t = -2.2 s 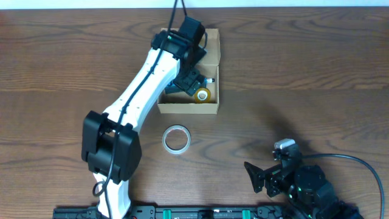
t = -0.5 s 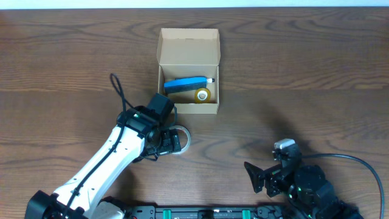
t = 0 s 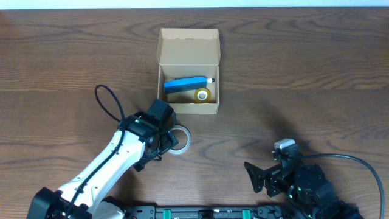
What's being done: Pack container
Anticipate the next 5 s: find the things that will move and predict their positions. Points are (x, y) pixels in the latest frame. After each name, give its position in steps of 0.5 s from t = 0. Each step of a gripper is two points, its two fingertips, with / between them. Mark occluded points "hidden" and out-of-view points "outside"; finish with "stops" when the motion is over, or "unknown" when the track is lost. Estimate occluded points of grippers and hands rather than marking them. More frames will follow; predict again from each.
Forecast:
clear tape roll: (176, 139) (176, 139) (176, 141) (174, 149) (172, 149) (179, 125) (189, 91) (192, 80) (187, 88) (185, 91) (185, 91)
robot's left gripper: (144, 162)/(169, 144) (152, 162)/(174, 143) (160, 161)/(173, 149) (167, 155)/(168, 154) (159, 166)/(159, 166) (174, 116)/(174, 116) (181, 79)/(182, 79) (179, 87)/(179, 87) (168, 91)/(184, 85) (163, 89)/(188, 82) (158, 80)/(187, 71)

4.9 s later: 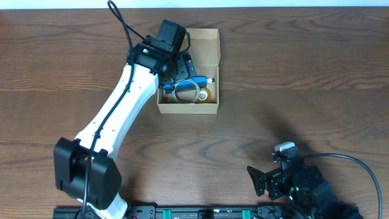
robot's left gripper: (160, 80)/(188, 71) (153, 86)/(182, 76) (143, 87)/(173, 75) (123, 65)/(129, 61) (125, 52)/(125, 52) (141, 54)/(141, 54) (153, 53)/(153, 53) (158, 49)/(158, 49) (158, 48)/(158, 48) (160, 45)/(160, 45) (161, 33)/(161, 33)
robot's right gripper: (249, 168)/(277, 157) (241, 155)/(267, 143) (233, 131)/(261, 124) (253, 71)/(253, 71) (259, 55)/(259, 55) (239, 64)/(239, 64) (228, 55)/(228, 55) (219, 51)/(219, 51) (218, 47)/(218, 47) (214, 46)/(214, 46) (213, 42)/(213, 42)

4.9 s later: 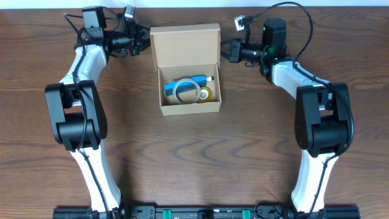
cardboard box with hinged lid: (187, 69) (188, 82) (189, 87) stops
robot's left gripper: (161, 34)/(161, 34) (163, 34)/(163, 34) (172, 34)/(172, 33) (160, 67)/(161, 66) (143, 73)/(143, 73) (137, 76)/(137, 76) (136, 78)/(136, 78) (128, 90)/(142, 83) (113, 92)/(142, 79) (102, 125)/(133, 114) (98, 154)/(129, 146)
robot's right gripper: (213, 45)/(213, 45) (211, 44)/(211, 44) (198, 62)/(198, 62) (189, 83)/(189, 83) (187, 98)/(187, 98) (185, 105)/(185, 105) (185, 107)/(185, 107) (174, 107)/(201, 93) (194, 121)/(221, 99) (237, 163)/(263, 136) (243, 172)/(269, 145)

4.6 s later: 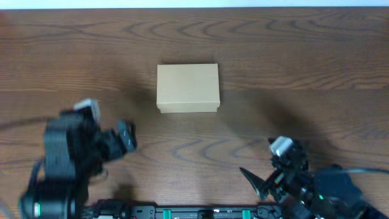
robot's left gripper: (102, 134)/(133, 124) (98, 154)/(129, 146) (92, 154)/(124, 144) (85, 146)/(119, 140) (93, 151)/(124, 146) (97, 150)/(128, 150) (98, 154)/(129, 155) stops
robot's right gripper: (241, 168)/(267, 141) (244, 173)/(269, 146) (248, 181)/(272, 155) (249, 183)/(273, 157) (249, 183)/(273, 157) (248, 183)/(273, 157) (249, 183)/(273, 157) (248, 176)/(274, 151) (258, 144)/(289, 134) (266, 145)/(298, 140) (266, 146)/(297, 143)

